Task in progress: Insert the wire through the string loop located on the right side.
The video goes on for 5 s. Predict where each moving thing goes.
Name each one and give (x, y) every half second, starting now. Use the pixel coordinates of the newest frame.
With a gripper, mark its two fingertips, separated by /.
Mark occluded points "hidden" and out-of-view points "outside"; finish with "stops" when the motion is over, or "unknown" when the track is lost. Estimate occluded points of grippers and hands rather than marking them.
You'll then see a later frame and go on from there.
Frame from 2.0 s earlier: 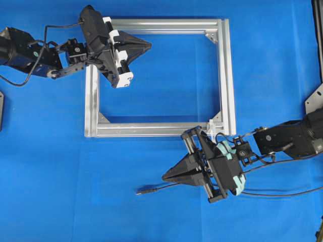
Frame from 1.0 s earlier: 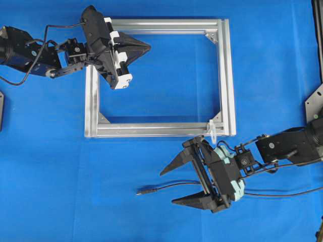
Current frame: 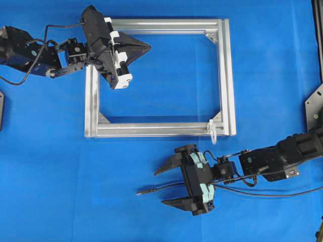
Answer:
black wire with plug: (229, 190) (229, 189) (229, 189) (229, 188) (230, 188) (230, 188) (230, 187) (247, 172) (265, 158) (275, 146) (273, 134)
robot's right gripper: (161, 205)/(155, 175) (158, 191)/(158, 190) (159, 191)/(158, 190) (162, 194)/(162, 193) (162, 193)/(162, 193) (163, 193)/(162, 192) (163, 193)/(163, 193) (186, 181)/(185, 181) (236, 160)/(236, 159) (257, 153)/(256, 152) (248, 133)/(248, 132)

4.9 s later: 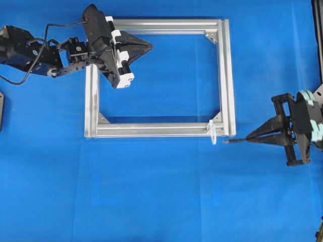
black wire with plug: (273, 136) (274, 131) (274, 131) (274, 131) (274, 131) (274, 131) (274, 131) (271, 131) (262, 134) stops
robot's left gripper: (151, 46)/(151, 48) (151, 46)/(151, 48) (151, 46)/(151, 48) (151, 46)/(152, 48) (151, 46)/(151, 48) (151, 46)/(151, 48) (151, 46)/(151, 48) (151, 46)/(152, 48) (151, 46)/(151, 48) (151, 48)/(152, 50) (155, 104)/(155, 107)
robot's right gripper: (250, 139)/(249, 138) (247, 130)/(247, 129) (247, 130)/(247, 129) (247, 130)/(247, 129) (247, 130)/(247, 129) (247, 130)/(247, 129) (247, 130)/(247, 129) (242, 130)/(241, 129) (222, 132)/(222, 131) stops

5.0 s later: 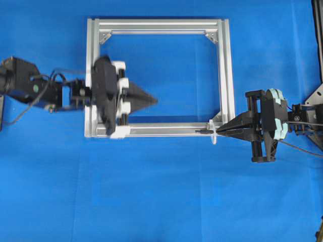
black wire with plug: (260, 135) (260, 135) (260, 135) (260, 135) (260, 135) (260, 135) (260, 135) (260, 135) (260, 135) (260, 134) (253, 134)
robot's left gripper: (155, 103)/(155, 105) (152, 136)/(152, 138) (181, 132)/(181, 134) (204, 126)/(204, 129) (204, 110)/(205, 143) (206, 115)/(208, 146) (206, 115)/(207, 146) (206, 117)/(207, 146) (208, 131)/(208, 136) (209, 131)/(209, 136) (204, 131)/(204, 136)
robot's right gripper: (220, 132)/(220, 131) (220, 132)/(220, 132) (220, 132)/(220, 131) (220, 132)/(220, 131) (220, 132)/(220, 131) (220, 132)/(220, 132) (220, 132)/(220, 131) (220, 132)/(220, 131) (220, 133)/(220, 132) (221, 143)/(220, 123) (221, 150)/(220, 116)

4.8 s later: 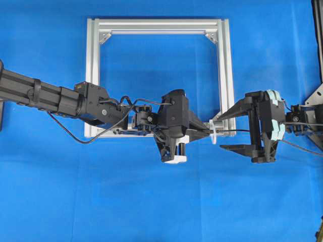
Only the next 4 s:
black wire with plug: (260, 134) (241, 135) (222, 136) (203, 138) (198, 134) (198, 132) (202, 132) stops
robot's left gripper: (209, 131)/(209, 136) (181, 129)/(181, 133) (124, 126)/(123, 131) (84, 121)/(83, 126) (72, 121)/(71, 126) (73, 109)/(70, 135) (77, 103)/(74, 133) (80, 99)/(77, 131) (80, 99)/(77, 131)
robot's right gripper: (221, 150)/(220, 116) (221, 150)/(220, 117) (221, 151)/(220, 117) (222, 151)/(220, 118) (222, 151)/(221, 118) (222, 151)/(221, 118) (223, 150)/(221, 116) (234, 145)/(230, 108) (233, 146)/(229, 109)

